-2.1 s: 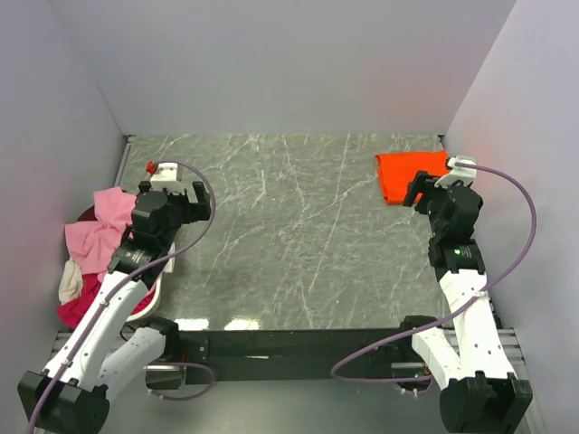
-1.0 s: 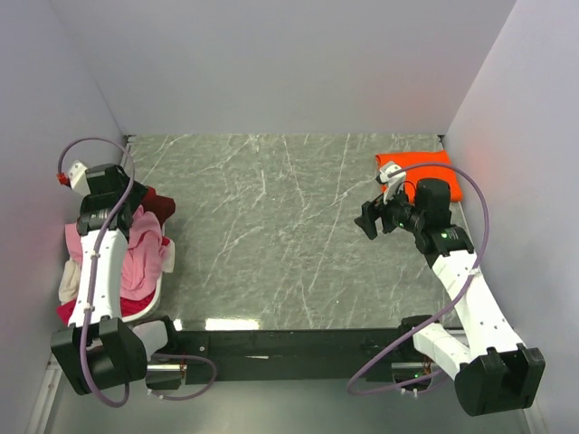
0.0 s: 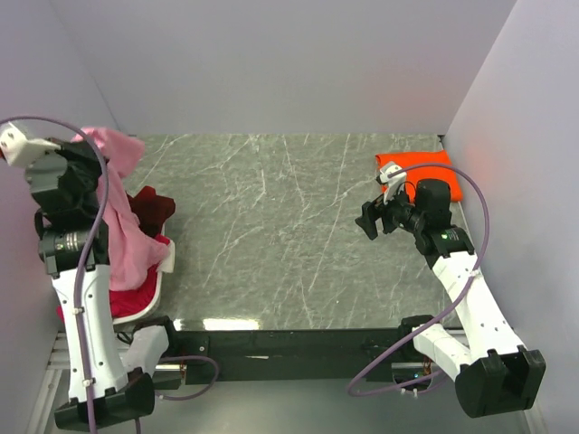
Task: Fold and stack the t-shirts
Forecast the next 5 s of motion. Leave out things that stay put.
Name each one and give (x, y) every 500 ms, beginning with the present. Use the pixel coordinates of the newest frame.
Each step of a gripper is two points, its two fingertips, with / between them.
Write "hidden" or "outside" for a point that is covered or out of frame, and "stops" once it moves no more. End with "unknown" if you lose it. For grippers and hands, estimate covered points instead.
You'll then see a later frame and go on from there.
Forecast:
pink t-shirt: (116, 210) (196, 105) (231, 167) (267, 231) (272, 241) stops
robot's left gripper: (87, 141)/(87, 141) (158, 49)/(158, 49) (255, 122)/(255, 122) (242, 171)/(262, 170) (271, 272)/(276, 292) (288, 278)/(290, 296) (288, 283)/(288, 283) (261, 239)/(261, 239) (234, 241)/(234, 241) (224, 233)/(224, 233) (212, 218)/(212, 218)
robot's right gripper: (355, 219)/(376, 202) (357, 218)/(379, 200) (362, 215)/(386, 198) (353, 244)/(365, 220) (344, 267)/(343, 240) (347, 263)/(349, 236) (351, 264)/(353, 237) (345, 270)/(342, 243) (308, 273)/(300, 248) (304, 280)/(298, 260) (303, 279)/(302, 278)

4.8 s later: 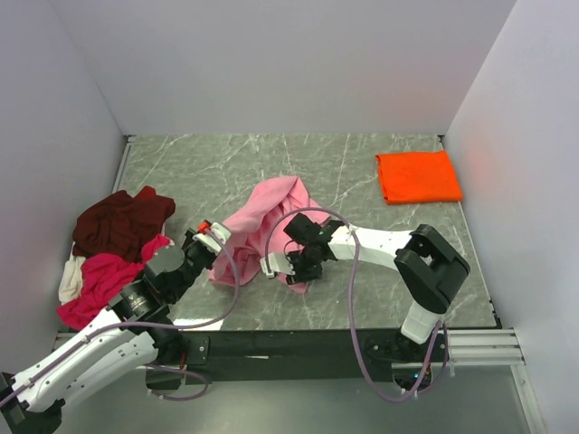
pink t-shirt: (271, 234) (273, 240) (275, 245) (276, 246) (276, 246) (276, 246) (276, 246) (270, 215) (276, 204) (312, 233) (293, 245)
robot's left gripper: (218, 228)/(218, 228) (207, 200)/(207, 200) (206, 208)/(206, 208) (207, 211)/(207, 211) (207, 211)/(207, 211) (207, 211)/(207, 211) (209, 211)/(209, 211) (172, 180)/(172, 180) (124, 166)/(124, 166) (138, 147)/(138, 147) (197, 170)/(215, 159)
robot's right gripper: (303, 282)/(299, 272) (324, 300)/(322, 296) (318, 226)/(319, 211) (297, 238)/(300, 226) (300, 227)/(305, 216) (307, 221)/(312, 212) (310, 216)/(310, 216) (330, 149)/(330, 149) (431, 112)/(431, 112) (447, 100)/(447, 100) (357, 146)/(365, 141)

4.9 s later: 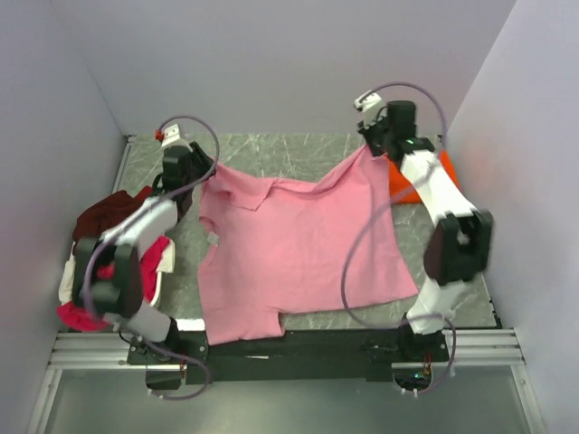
pink t-shirt: (293, 246) (291, 242) (290, 241) (290, 241) (290, 241) (288, 237) (288, 237) (288, 237) (287, 239) (285, 250) (284, 256)
robot's left gripper: (200, 165)/(211, 159) (202, 136)/(222, 128) (211, 188)/(227, 178) (211, 202)/(222, 189) (216, 185)/(216, 185) (213, 136)/(217, 120) (197, 128)/(214, 116) (221, 218)/(229, 215) (246, 268)/(248, 267) (243, 307)/(243, 306) (235, 254)/(254, 247)
robot's right gripper: (365, 142)/(369, 139) (340, 165)/(349, 153) (321, 218)/(326, 204) (321, 215)/(327, 202) (323, 215)/(328, 202) (327, 215)/(332, 203) (340, 248)/(339, 232) (338, 298)/(331, 282) (332, 289)/(332, 289) (324, 316)/(324, 316) (333, 257)/(333, 243)

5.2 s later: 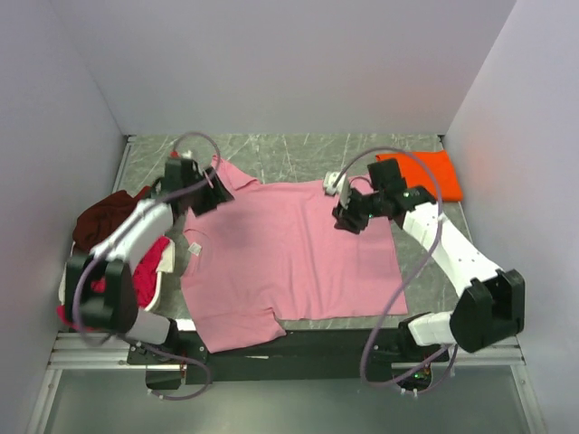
robot's left gripper: (217, 207)/(233, 198) (207, 151)/(212, 150) (209, 164)/(209, 164) (214, 158)/(214, 158) (218, 154)/(218, 154) (216, 145)/(221, 145) (200, 149)/(209, 150) (209, 148)/(216, 154) (209, 153)/(213, 160) (212, 152)/(216, 158) (216, 153)/(217, 156)
robot's right gripper: (334, 227)/(337, 215) (342, 200)/(347, 191) (346, 202)/(351, 193) (349, 203)/(354, 194) (350, 202)/(356, 194) (354, 201)/(360, 193) (359, 200)/(364, 192) (361, 200)/(367, 192) (367, 200)/(373, 193) stops

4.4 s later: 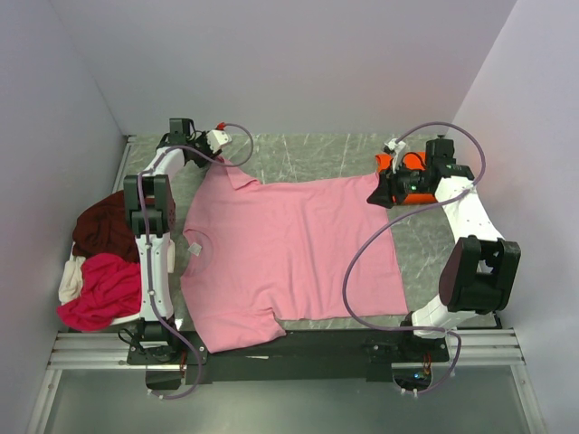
robot's left gripper: (212, 151)/(216, 158) (215, 152)/(218, 157) (219, 154)/(219, 154) (215, 152)/(215, 152) (208, 140)/(208, 140) (201, 141)/(201, 141) (189, 144)/(200, 140) (225, 156)/(233, 151) (224, 177)/(235, 170) (226, 180)/(236, 173) (225, 184)/(232, 180)

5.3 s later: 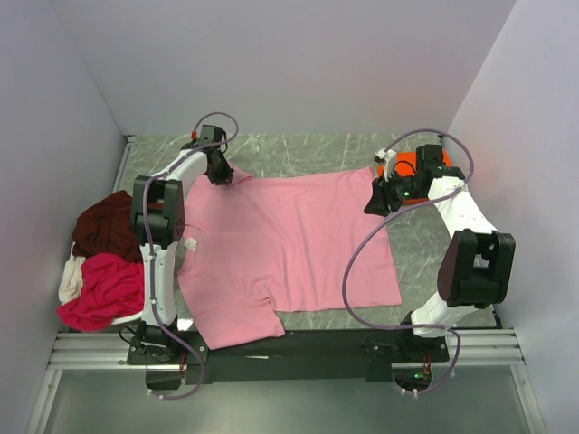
robot's left gripper: (227, 182)/(230, 180) (237, 168)/(237, 168) (238, 137)/(252, 123) (197, 130)/(207, 127) (214, 150)/(216, 151) (208, 149)/(215, 153) (211, 147)/(218, 152) (217, 151)/(217, 151) (202, 144)/(202, 144) (198, 145)/(198, 145) (198, 145)/(198, 145)
robot's right gripper: (364, 210)/(370, 203) (365, 209)/(371, 202) (372, 206)/(379, 198) (372, 206)/(379, 199) (372, 207)/(379, 200) (372, 208)/(379, 200) (372, 208)/(379, 201) (374, 208)/(380, 201) (372, 199)/(380, 191) (366, 169)/(376, 163) (365, 166)/(374, 162)

